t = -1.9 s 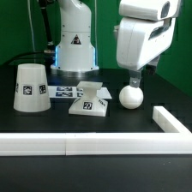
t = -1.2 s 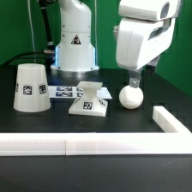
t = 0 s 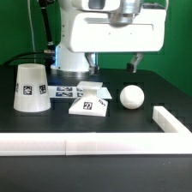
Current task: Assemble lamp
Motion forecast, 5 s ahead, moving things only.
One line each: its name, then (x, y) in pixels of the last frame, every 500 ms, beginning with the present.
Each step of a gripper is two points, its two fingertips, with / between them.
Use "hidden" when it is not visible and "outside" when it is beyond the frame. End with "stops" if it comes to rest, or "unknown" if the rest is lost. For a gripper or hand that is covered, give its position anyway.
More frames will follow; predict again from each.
white lamp base: (88, 100) (88, 100) (88, 100) (88, 100) (90, 100) (91, 101) (95, 102) (113, 111) (133, 119) (147, 123) (149, 124)
gripper: (98, 74)/(129, 72) (88, 73)/(120, 74) (76, 76)/(108, 77) (76, 83)/(106, 84) (76, 89)/(106, 89) (80, 89)/(102, 89) (83, 91)/(107, 91) (100, 99)/(125, 98) (120, 108)/(146, 106) (138, 114)/(167, 112) (135, 113)/(170, 111)

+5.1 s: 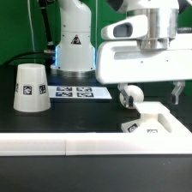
gripper: (133, 108)/(170, 106) (127, 81)/(160, 81) (116, 80)/(147, 80) (113, 82)/(143, 83) (115, 82)/(143, 84) (112, 81)/(141, 84) (119, 81)/(148, 82) (116, 84)/(144, 86) (118, 89)/(146, 91) (119, 94)/(147, 96) (121, 96)/(144, 98)

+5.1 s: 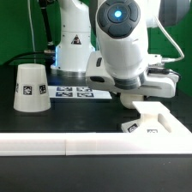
white lamp bulb: (131, 97) (129, 86) (126, 76) (125, 72) (129, 71) (127, 72) (130, 67) (139, 57) (144, 57) (149, 63) (152, 73)
gripper: (121, 96)/(144, 98) (116, 88)/(140, 90) (117, 70)/(142, 70) (111, 70)/(139, 68) (114, 70)/(143, 67) (115, 63)/(144, 61) (114, 58)/(143, 57) (120, 49)/(150, 48) (130, 47)/(161, 46) (138, 55)/(168, 54) (139, 64)/(169, 62)

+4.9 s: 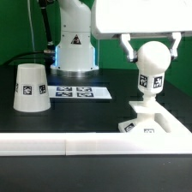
white lamp bulb: (152, 71) (151, 82) (150, 82) (150, 82) (150, 82) (150, 82) (150, 82) (150, 82) (150, 83) (150, 83) (151, 83)
gripper: (138, 61)/(168, 60) (137, 70)/(166, 69) (136, 71)/(165, 70) (131, 69)/(166, 68) (133, 59)/(168, 58) (129, 69)/(164, 66) (133, 71)/(167, 67) (133, 74)/(167, 69) (135, 73)/(165, 71) (137, 72)/(168, 73) (140, 71)/(168, 74)

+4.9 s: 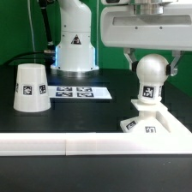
gripper: (139, 71)/(168, 74) (142, 69)/(164, 74) (147, 69)/(159, 76) (144, 69)/(165, 76) (139, 71)/(170, 75) (135, 72)/(173, 71) (134, 73)/(169, 70) (143, 74)/(166, 69) (148, 77)/(159, 69) (148, 76)/(157, 70) (139, 76)/(160, 71)

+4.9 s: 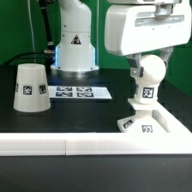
gripper: (140, 76)/(159, 71) (137, 75)/(164, 72) (135, 74)/(167, 74) (137, 73)/(166, 76) (142, 72)/(166, 76) (148, 72)/(157, 78) (147, 72)/(159, 79) (137, 71)/(169, 76) (133, 73)/(171, 74) (134, 76)/(169, 72) (140, 79)/(164, 71)

